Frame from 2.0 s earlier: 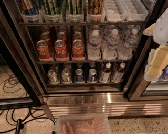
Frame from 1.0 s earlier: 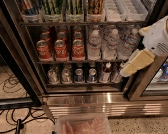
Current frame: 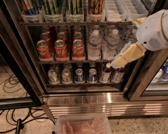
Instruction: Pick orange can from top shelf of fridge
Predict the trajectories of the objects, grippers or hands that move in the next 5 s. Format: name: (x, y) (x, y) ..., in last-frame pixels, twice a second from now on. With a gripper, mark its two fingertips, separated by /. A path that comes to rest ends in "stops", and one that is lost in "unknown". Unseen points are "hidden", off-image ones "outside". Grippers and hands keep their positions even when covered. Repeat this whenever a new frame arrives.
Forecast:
robot gripper: (112, 65)/(133, 22) (102, 57)/(131, 16) (92, 49)/(129, 10) (85, 40)/(130, 5) (83, 33)/(135, 1) (85, 32)/(137, 0) (86, 31)/(138, 1) (87, 26)/(129, 2) (85, 22)/(122, 2) (83, 19)/(119, 1) (83, 16)/(116, 0)

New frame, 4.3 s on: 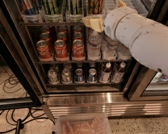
orange LaCroix can: (96, 8) (96, 8) (96, 8) (96, 8) (96, 8) (96, 8) (96, 8) (96, 8) (96, 5) (96, 3) (105, 9)
robot gripper: (83, 20)/(119, 1) (83, 17)/(117, 0) (84, 14)/(115, 0) (83, 10)/(112, 0) (81, 4)/(108, 0) (84, 1)/(106, 0) (85, 0)/(104, 0) (86, 0)/(103, 0) (86, 0)/(104, 0) (86, 0)/(105, 0) (93, 2)/(113, 0)

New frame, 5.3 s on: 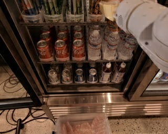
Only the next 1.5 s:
orange LaCroix can: (113, 15) (121, 36) (124, 43) (121, 45)
robot gripper: (100, 5)/(119, 0) (108, 30)/(128, 21) (110, 39)/(130, 27) (106, 41)/(126, 29)

